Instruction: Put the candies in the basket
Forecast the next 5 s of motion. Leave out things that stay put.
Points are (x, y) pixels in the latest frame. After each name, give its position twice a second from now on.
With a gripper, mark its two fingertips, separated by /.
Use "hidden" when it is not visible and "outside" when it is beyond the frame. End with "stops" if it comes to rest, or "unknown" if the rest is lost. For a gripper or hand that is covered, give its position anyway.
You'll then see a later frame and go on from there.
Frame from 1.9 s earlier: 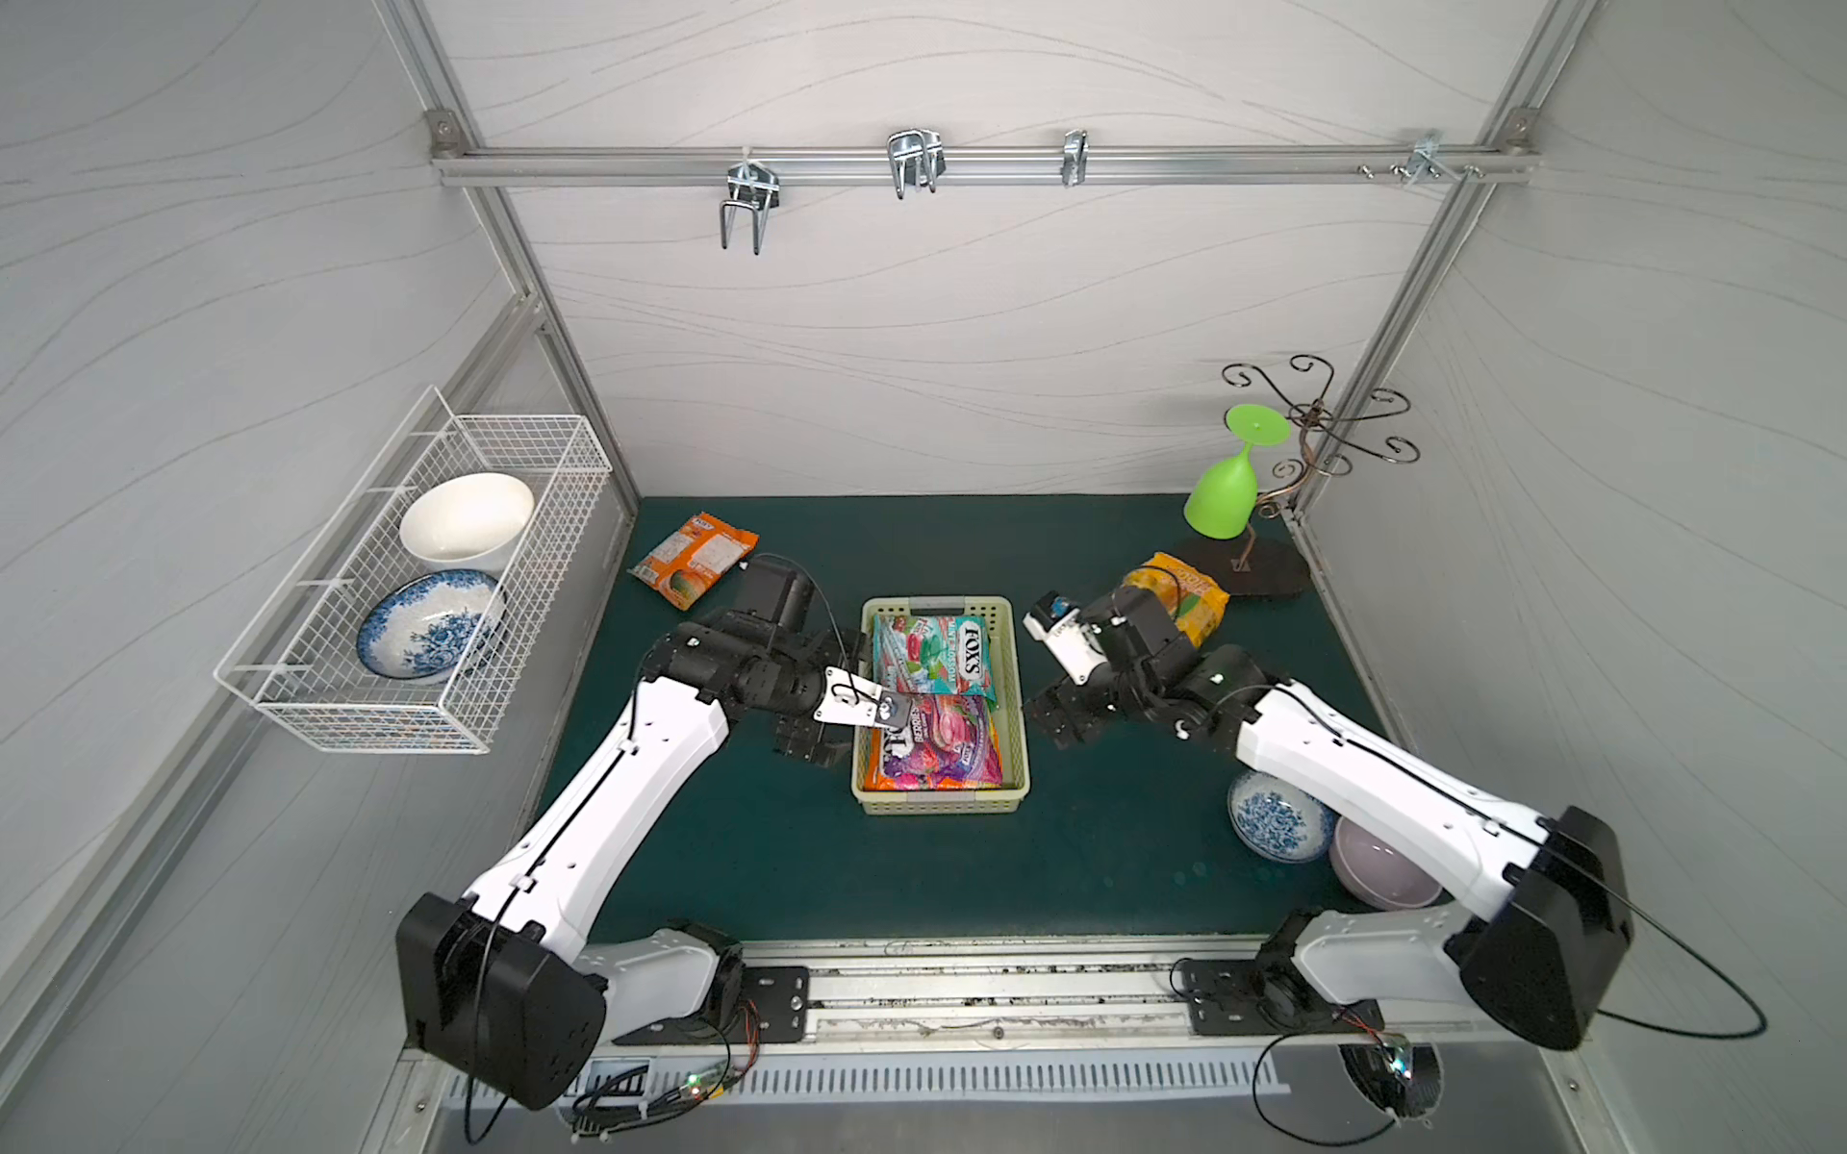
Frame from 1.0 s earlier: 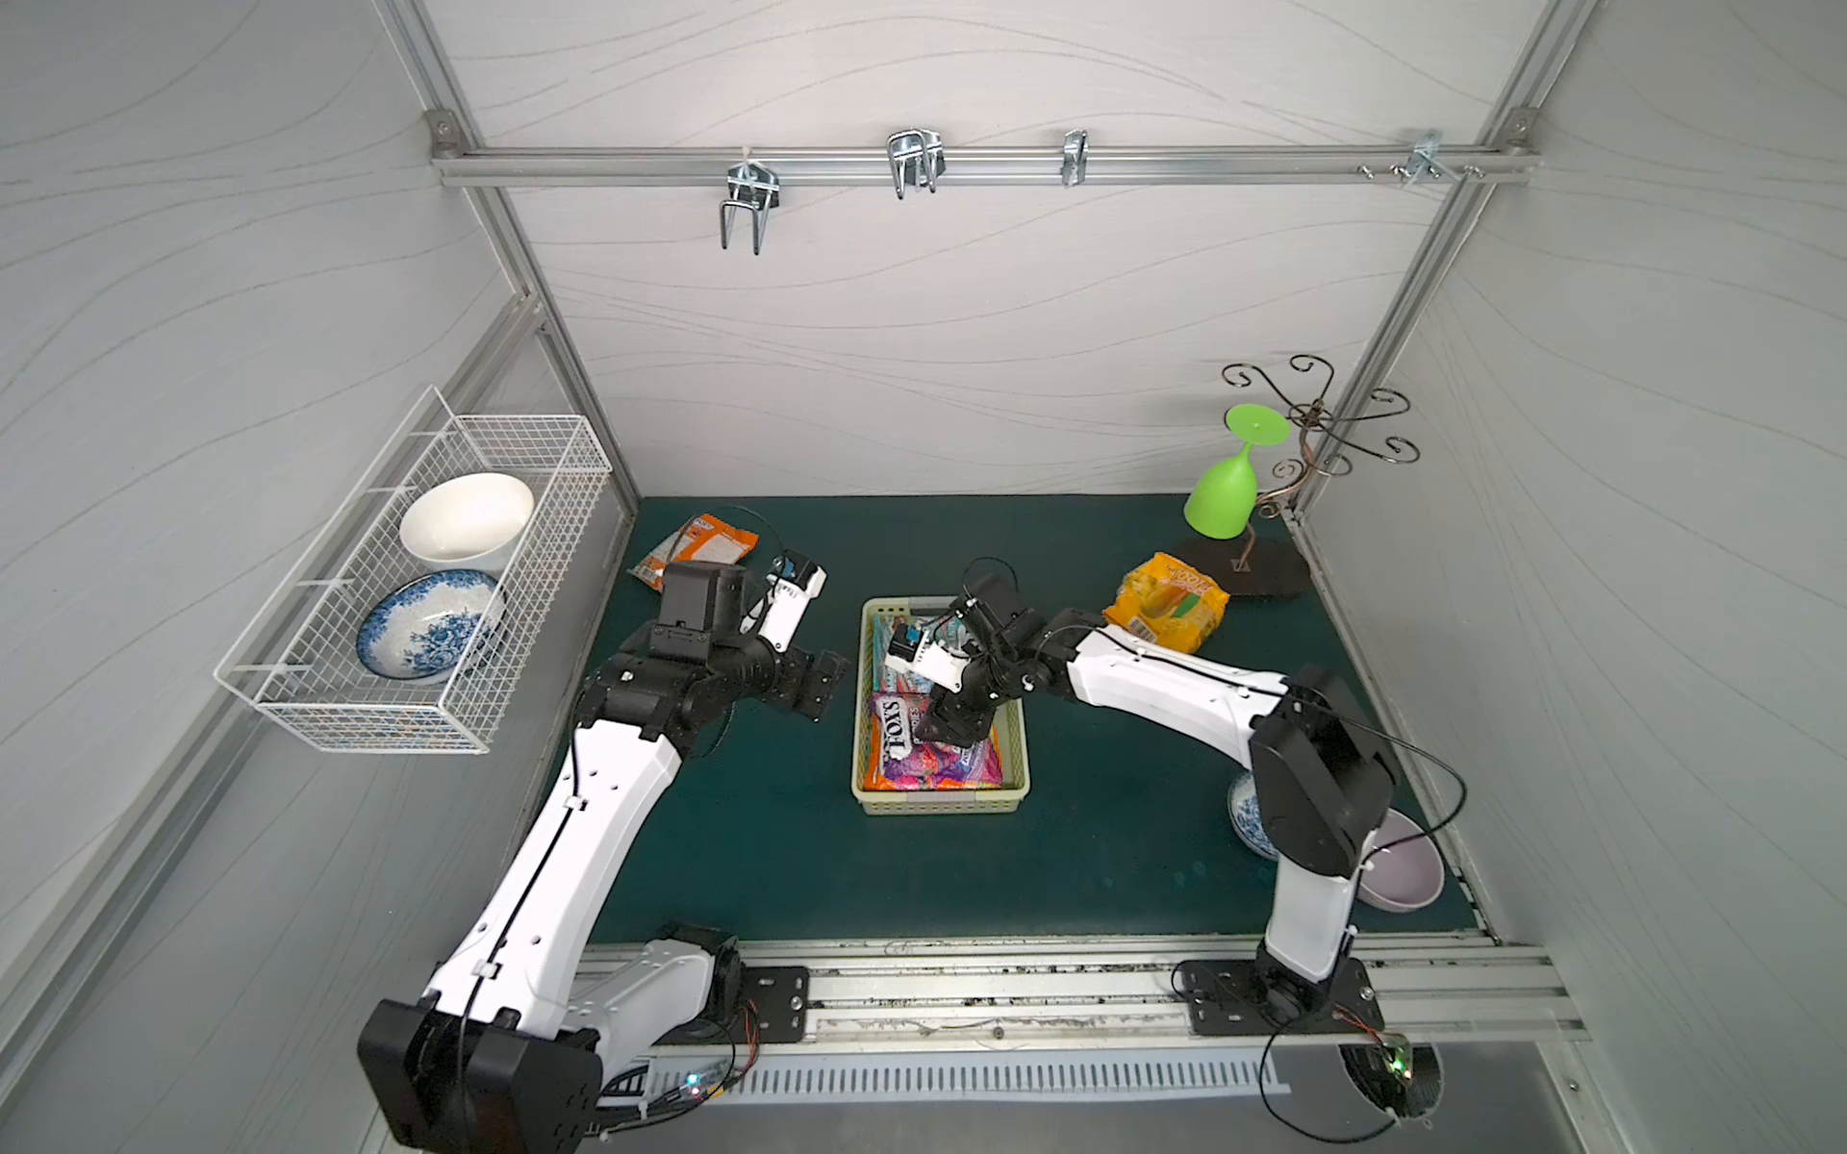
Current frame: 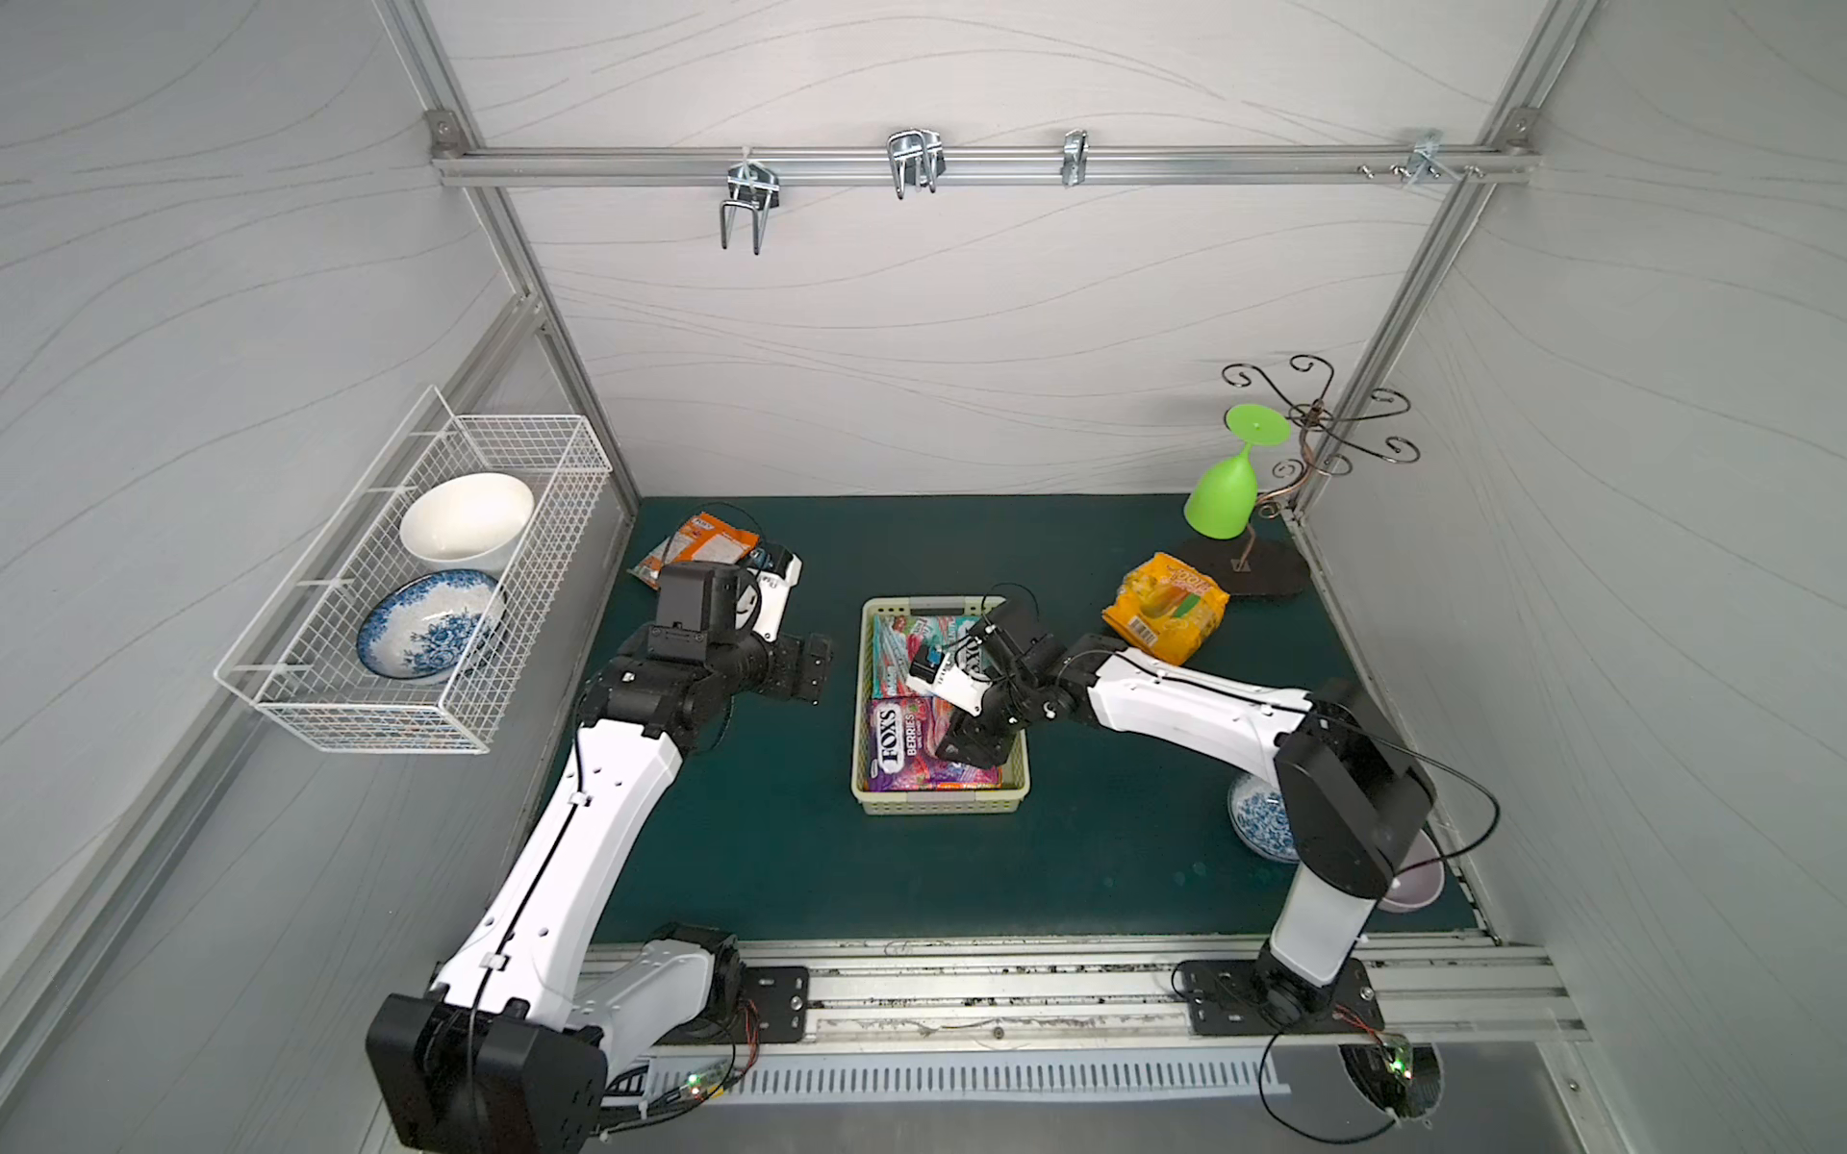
yellow candy bag: (1166, 606) (1166, 606) (1166, 606) (1166, 606) (1166, 608) (1165, 612) (1157, 625) (1126, 632) (1083, 615) (1037, 613) (991, 624)
left gripper: (820, 701)/(831, 640) (803, 670)/(814, 609) (797, 673)/(803, 611) stops
right gripper: (984, 767)/(941, 753) (998, 763)/(958, 740) (1060, 722)/(1031, 681) (1092, 691)/(1067, 643) (1101, 678)/(1079, 635) (1112, 667)/(1093, 631) (1117, 653)/(1102, 630) (1117, 631)/(1107, 618) (1098, 608)/(1091, 596) (1050, 601)/(1044, 589) (993, 602)/(987, 591)

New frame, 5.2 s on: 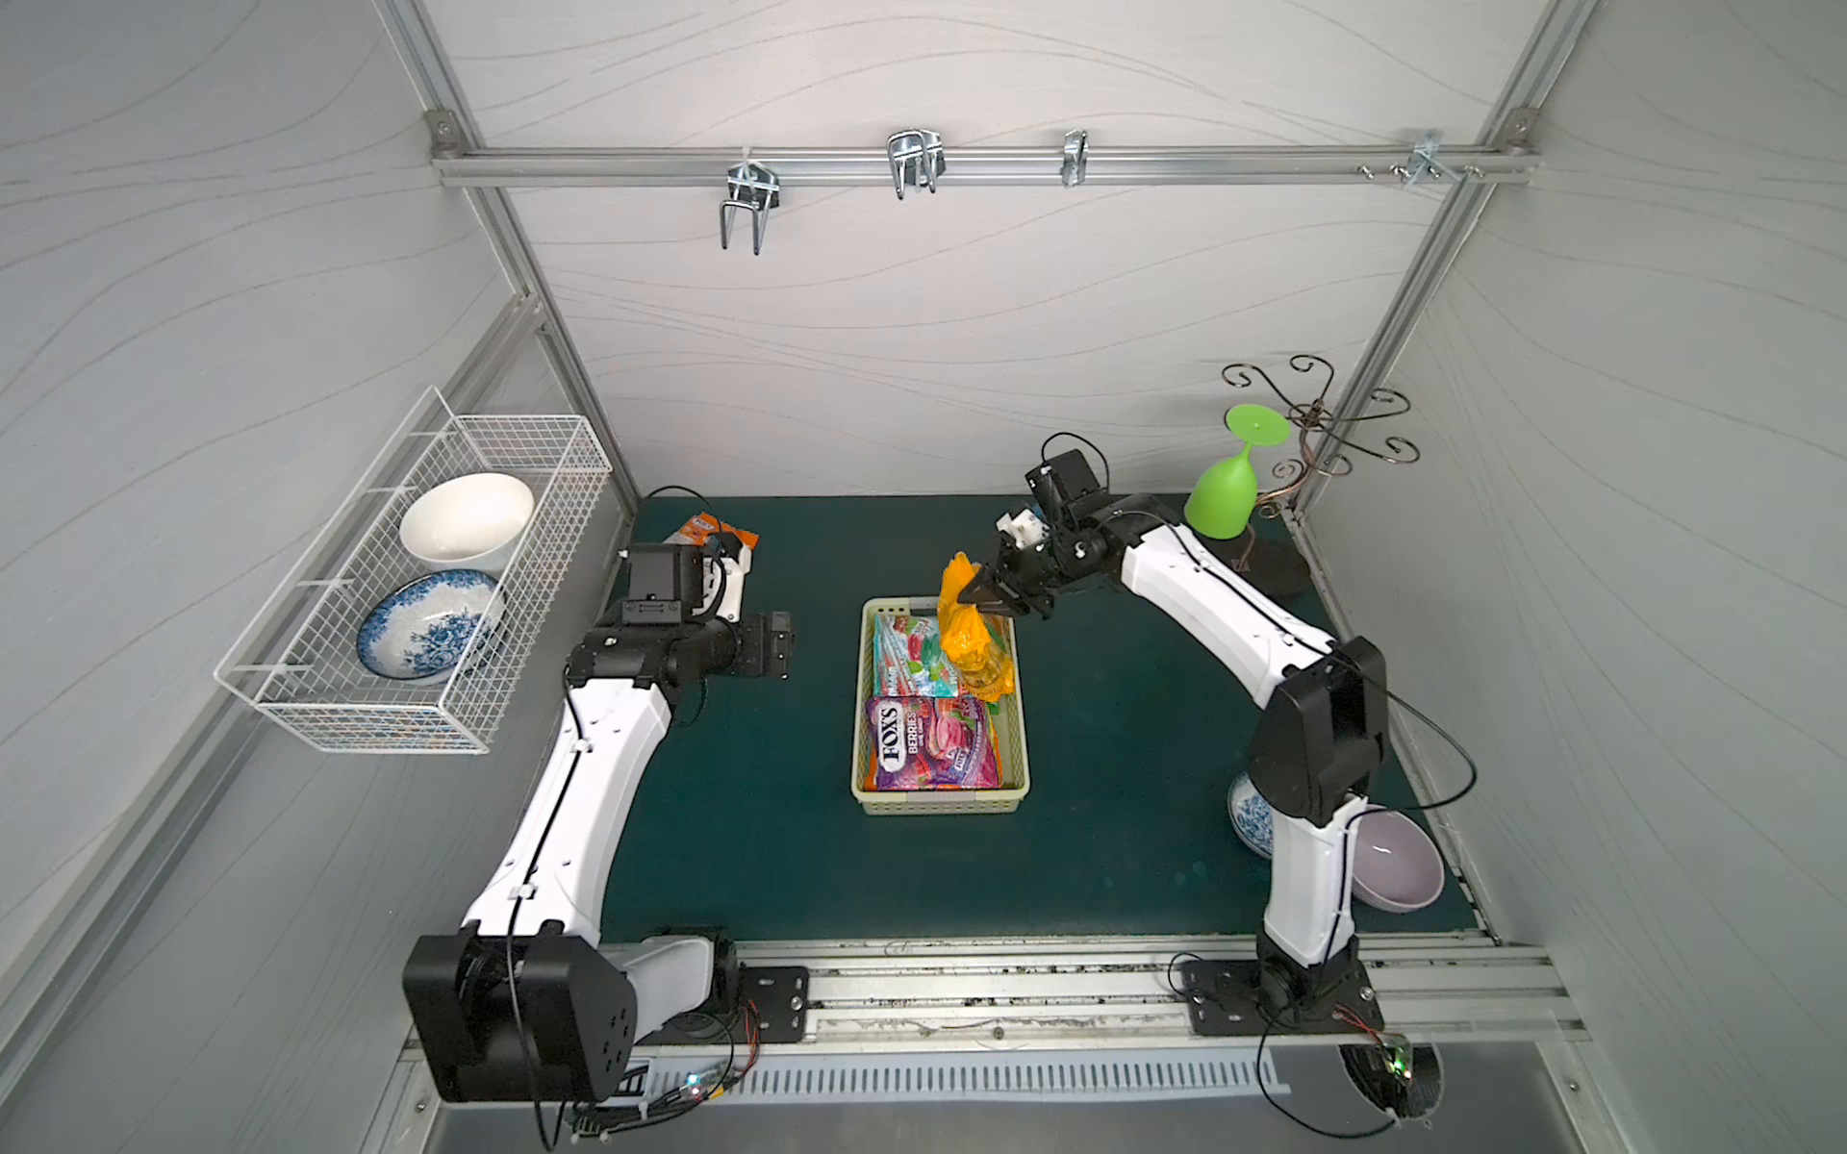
yellow candy bag: (973, 629) (932, 652) stops
left gripper: (788, 678)/(791, 615) (787, 677)/(790, 612) (785, 675)/(788, 612) (785, 675)/(788, 609) (780, 668)/(785, 606) (769, 646)/(786, 590) (760, 624)/(782, 577) (742, 609)/(763, 568) (722, 598)/(744, 565) (713, 586)/(725, 572) (720, 589)/(731, 577)
right gripper: (970, 603)/(964, 591) (950, 596)/(930, 575) (952, 600)/(932, 583) (947, 634)/(916, 623) (969, 625)/(943, 604) (1034, 633)/(1017, 576) (1106, 677)/(1088, 617) (1121, 706)/(1104, 648) stops

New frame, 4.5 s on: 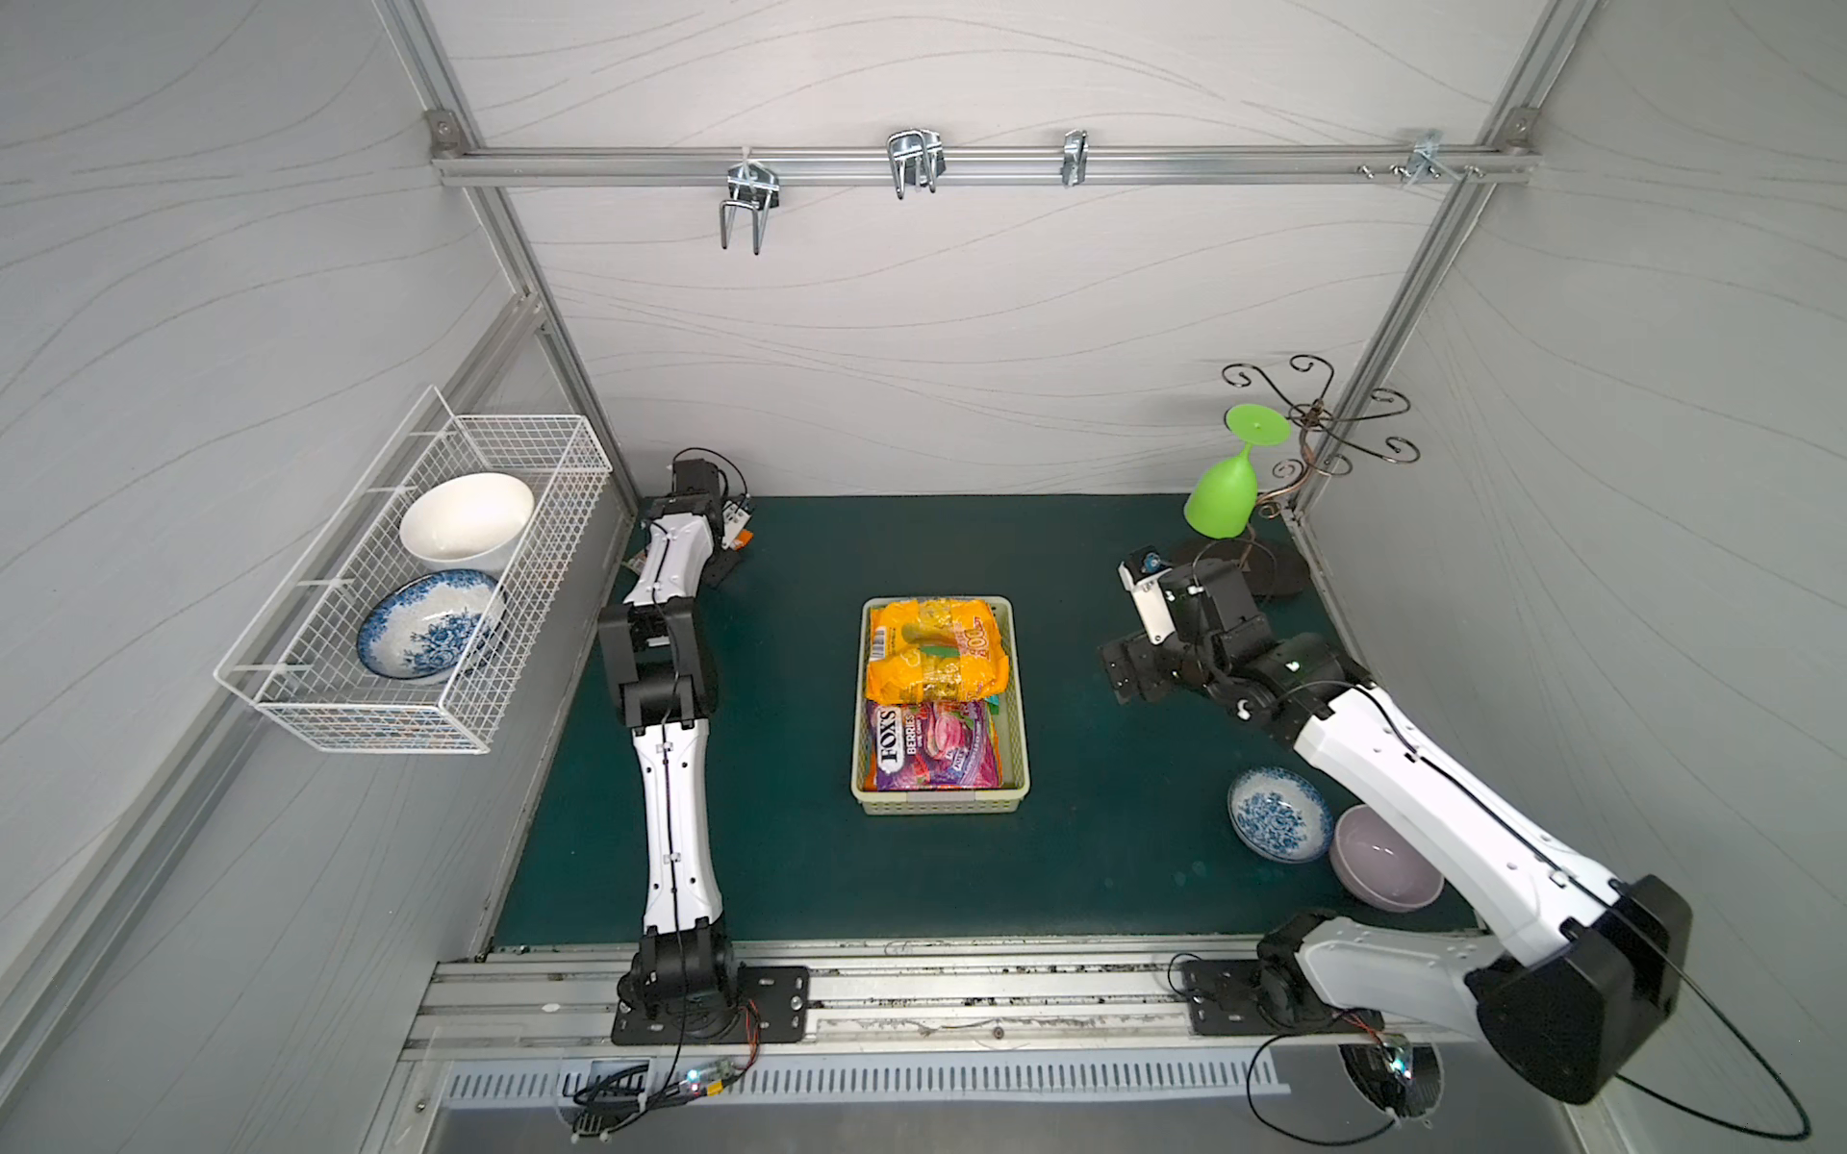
orange candy bag: (696, 560) (716, 570) (736, 580) (799, 629) (866, 692) (903, 724) (929, 736) stops
left gripper: (713, 586)/(724, 571) (720, 589)/(730, 577) (727, 591)/(736, 583) (784, 635)/(792, 626) (849, 692)/(857, 684) (883, 733)/(892, 724) (903, 765)/(918, 756) (899, 786)/(925, 775) (876, 797)/(924, 783) (874, 802)/(929, 788) (886, 808)/(950, 790)

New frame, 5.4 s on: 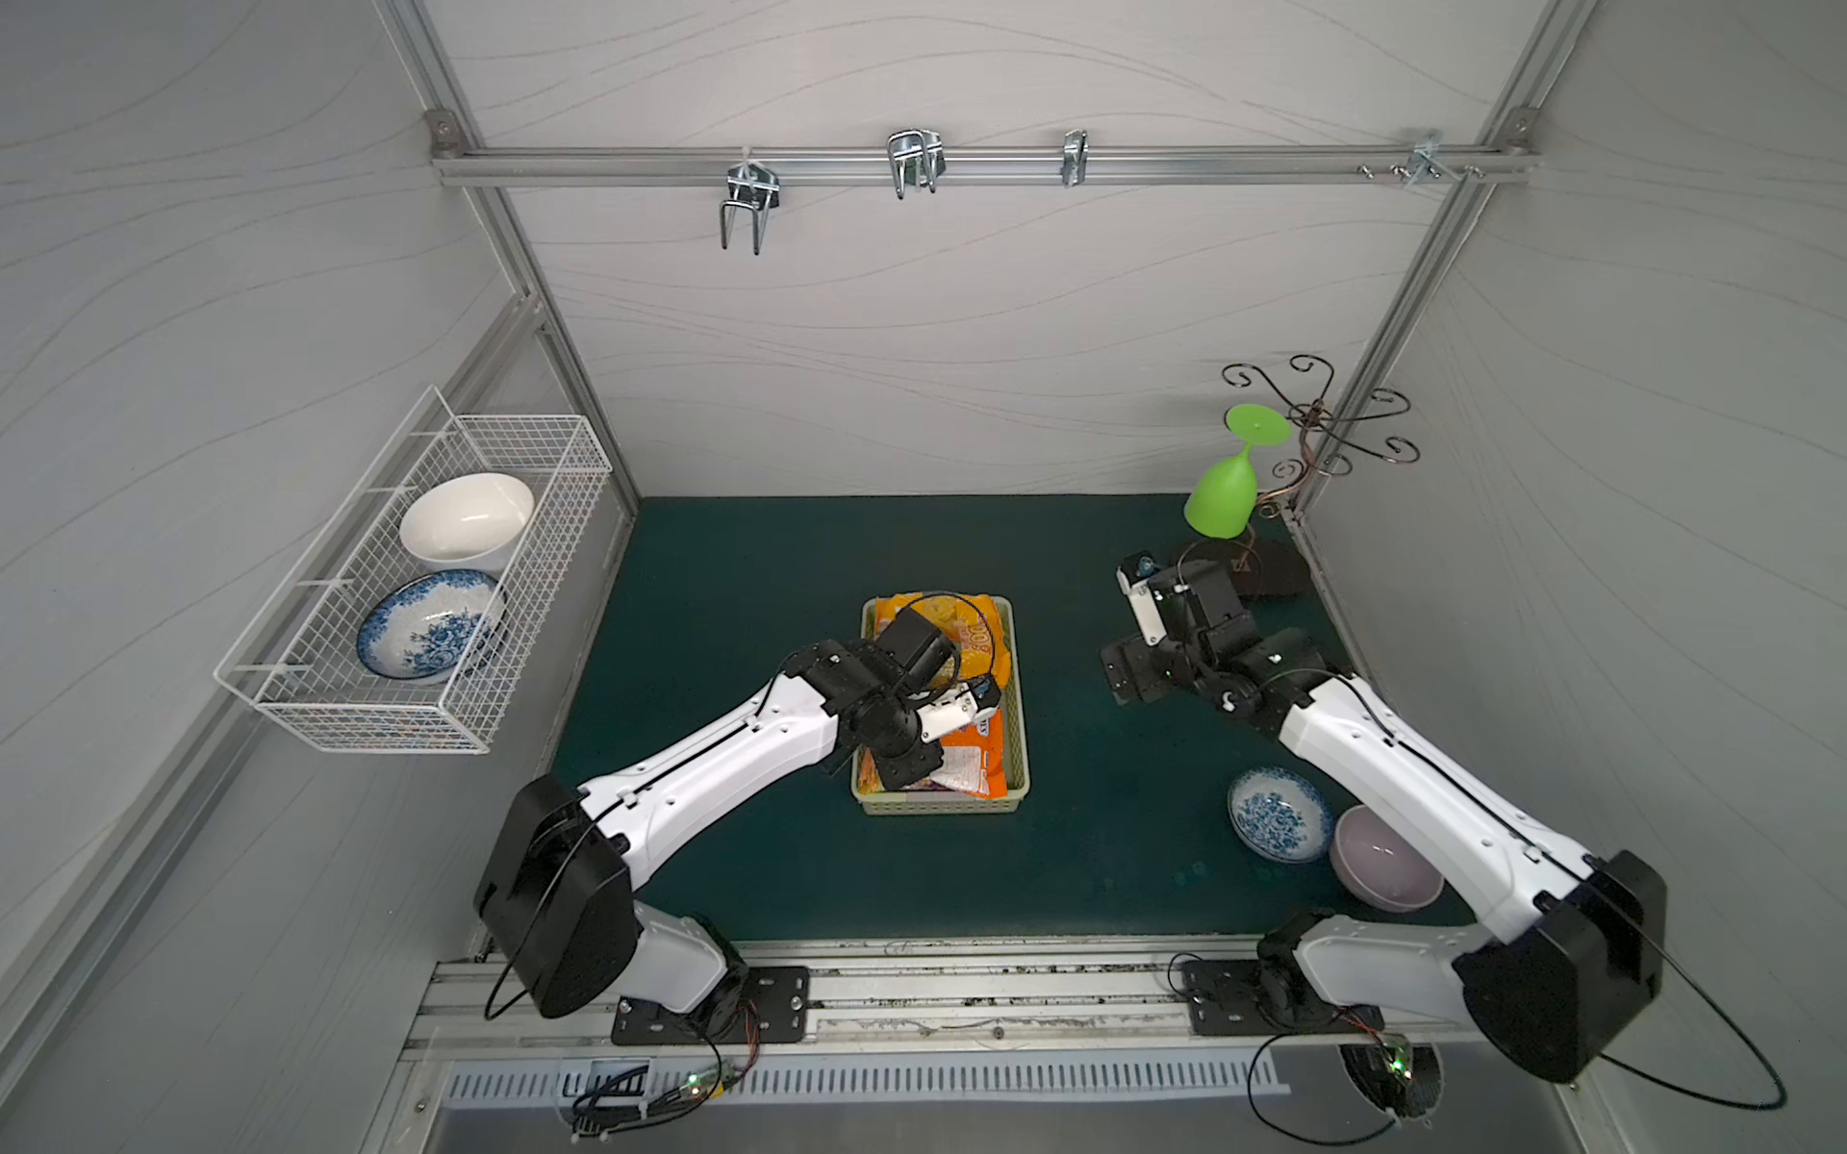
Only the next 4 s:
left gripper: (892, 788)/(941, 762) (900, 793)/(950, 767) (918, 796)/(973, 770) (918, 784)/(966, 756) (861, 740)/(888, 700) (803, 695)/(810, 644) (784, 706)/(783, 655) stops
right gripper: (1117, 704)/(1102, 646) (1117, 704)/(1102, 646) (1117, 704)/(1102, 646) (1121, 703)/(1109, 645) (1144, 698)/(1139, 642) (1167, 693)/(1170, 638) stops

